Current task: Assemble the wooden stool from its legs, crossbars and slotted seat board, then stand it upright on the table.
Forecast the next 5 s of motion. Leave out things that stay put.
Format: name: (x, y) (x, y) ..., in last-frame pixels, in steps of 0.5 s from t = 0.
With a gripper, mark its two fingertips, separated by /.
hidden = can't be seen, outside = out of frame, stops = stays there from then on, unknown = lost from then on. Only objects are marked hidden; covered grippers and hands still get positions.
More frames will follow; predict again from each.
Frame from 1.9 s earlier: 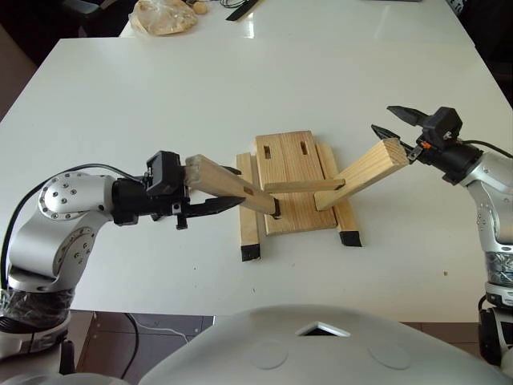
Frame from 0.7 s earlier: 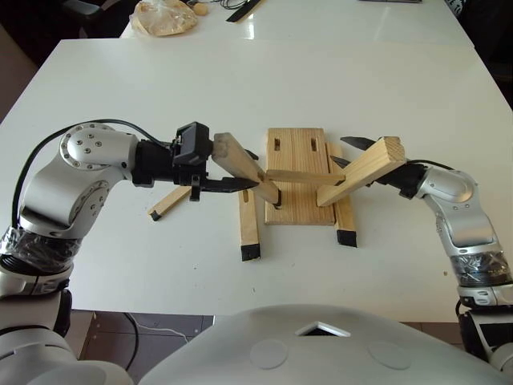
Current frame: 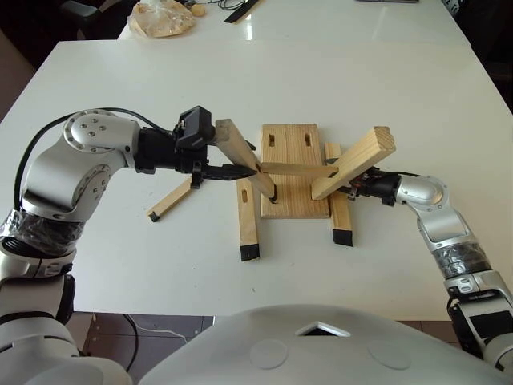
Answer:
wooden stool seat with two legs and crossbar: (300, 165) (302, 166) (305, 160) (304, 145) (303, 144) (304, 143) (303, 141) (304, 144) (305, 147) (305, 151) (298, 156)
left gripper: (256, 148)/(257, 172) (262, 152)/(264, 176) (268, 149)/(270, 172) (270, 136)/(279, 157) (268, 137)/(277, 156) (268, 137)/(276, 156) (266, 136)/(275, 155) (265, 137)/(275, 157) (265, 139)/(275, 159) (261, 138)/(272, 159) (243, 165)/(255, 194)
right gripper: (325, 160)/(329, 185) (325, 161)/(329, 186) (381, 65)/(362, 83) (325, 41)/(301, 64) (287, 118)/(274, 138) outside (364, 67)/(345, 75) (363, 77)/(345, 84) (361, 90)/(345, 94) (356, 107)/(340, 112) (349, 112)/(334, 120)

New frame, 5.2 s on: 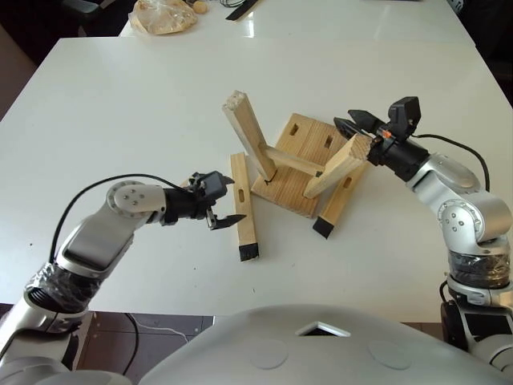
wooden stool seat with two legs and crossbar: (294, 157) (294, 158) (292, 159) (293, 158) (293, 157) (295, 157) (296, 159) (295, 167) (281, 165) stops
slotted wooden leg with black tip: (244, 207) (243, 207) (228, 192) (212, 188) stops
slotted wooden leg with black tip: (343, 191) (347, 191) (374, 190) (396, 194) (398, 194) (398, 194) (398, 194) (401, 196) (406, 197) stops
left gripper: (235, 181)/(247, 216) (246, 184)/(260, 217) (228, 172)/(244, 202) (213, 174)/(231, 201) (246, 171)/(262, 201) (263, 183)/(279, 215) (265, 188)/(279, 221) (223, 129)/(245, 161) (201, 125)/(222, 160) (219, 170)/(235, 205) (244, 210)/(256, 243)
right gripper: (348, 111)/(333, 119) (342, 161)/(332, 173) (369, 175)/(360, 188) (380, 176)/(371, 190) (347, 158)/(341, 172) (328, 119)/(321, 135) (339, 130)/(334, 148) (334, 186)/(339, 202) (327, 170)/(329, 190) (326, 155)/(326, 175) (328, 152)/(326, 169)

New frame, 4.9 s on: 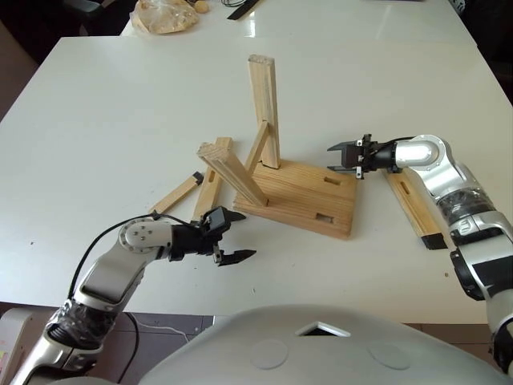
wooden stool seat with two legs and crossbar: (276, 169) (285, 164) (294, 158) stops
short wooden crossbar with black ends: (176, 197) (176, 197) (176, 197) (176, 197) (176, 197) (174, 194) (181, 170) (242, 129) (280, 140) (298, 150) (319, 146)
left gripper: (246, 217)/(256, 251) (240, 191)/(254, 222) (234, 164)/(251, 193) (152, 181)/(177, 208) (148, 190)/(169, 214) (157, 196)/(168, 208) (167, 179)/(177, 186) (215, 150)/(224, 172) (249, 157)/(257, 181) (269, 164)/(277, 185) (264, 173)/(272, 197)
right gripper: (327, 150)/(326, 167) (329, 158)/(327, 176) (331, 166)/(328, 184) (387, 160)/(377, 176) (385, 152)/(375, 168) (382, 146)/(372, 164) (381, 129)/(369, 147) (347, 94)/(343, 125) (322, 90)/(321, 129) (292, 110)/(297, 140) (312, 110)/(315, 134)

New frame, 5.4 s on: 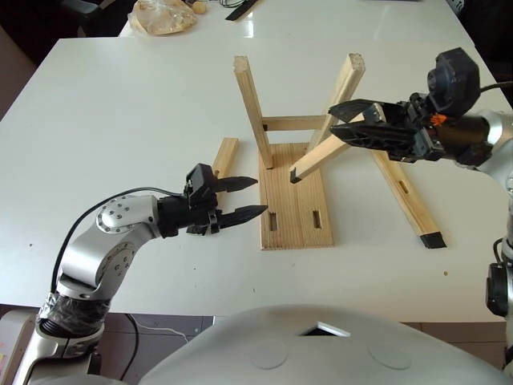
slotted wooden leg with black tip: (409, 197) (410, 196) (412, 195) (407, 194) (393, 193) (393, 191) (394, 189) (384, 186) (382, 185) (382, 183) (381, 181)
short wooden crossbar with black ends: (335, 144) (373, 143) (412, 143) (429, 162) (414, 209) (433, 200) (452, 191) (450, 165) (434, 188) (427, 190) (429, 174)
left gripper: (259, 181)/(269, 207) (253, 183)/(265, 209) (247, 184)/(262, 212) (243, 185)/(260, 213) (242, 184)/(259, 213) stops
right gripper: (328, 111)/(329, 129) (365, 117)/(364, 134) (401, 122)/(399, 138) (416, 145)/(414, 160) (399, 193)/(400, 209) (413, 184)/(412, 198) (428, 174)/(424, 187) (429, 143)/(424, 156) (412, 166)/(409, 179) (405, 169)/(401, 182) (407, 152)/(400, 163)

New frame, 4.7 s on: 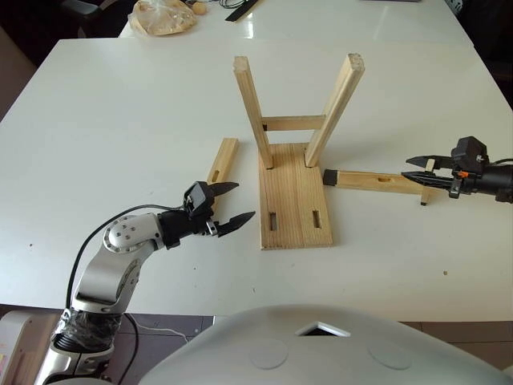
short wooden crossbar with black ends: (428, 182) (430, 168) (393, 129) (358, 102) (338, 122) (389, 105) (405, 148) (407, 156) (403, 155) (407, 157) (399, 160)
left gripper: (239, 184)/(256, 211) (240, 182)/(256, 209) (276, 158)/(297, 187) (303, 137)/(329, 166) (297, 126)/(325, 152) (282, 135)/(308, 158) (265, 141)/(292, 163) (260, 142)/(288, 162) stops
right gripper: (406, 161)/(401, 173) (407, 145)/(400, 156) (378, 86)/(371, 98) (351, 46)/(344, 59) (334, 81)/(326, 95) (394, 73)/(384, 86) (403, 125)/(394, 136) (404, 135)/(395, 144) (400, 134)/(390, 144) (402, 137)/(393, 147) (394, 140)/(386, 148)

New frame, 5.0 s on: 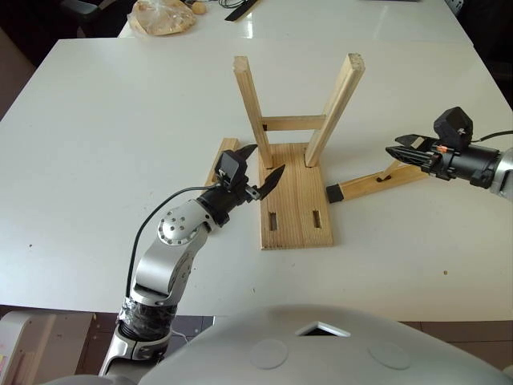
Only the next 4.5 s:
short wooden crossbar with black ends: (399, 160) (403, 158) (407, 156) (410, 153) (411, 149) (409, 157) (407, 159) (403, 163) (397, 160) (396, 164)
left gripper: (257, 144)/(285, 164) (258, 145)/(286, 165) (260, 146)/(287, 166) (261, 147)/(287, 167) (263, 149)/(289, 169) (264, 150)/(290, 170) (265, 152)/(291, 172) (267, 152)/(292, 172) (273, 152)/(299, 174) (278, 157)/(303, 180)
right gripper: (394, 140)/(386, 148) (400, 140)/(392, 149) (405, 140)/(398, 150) (410, 138)/(404, 150) (409, 135)/(405, 149) (404, 145)/(401, 160) (402, 147)/(400, 161) (396, 153)/(395, 167) (387, 152)/(390, 165) (386, 157)/(390, 172)

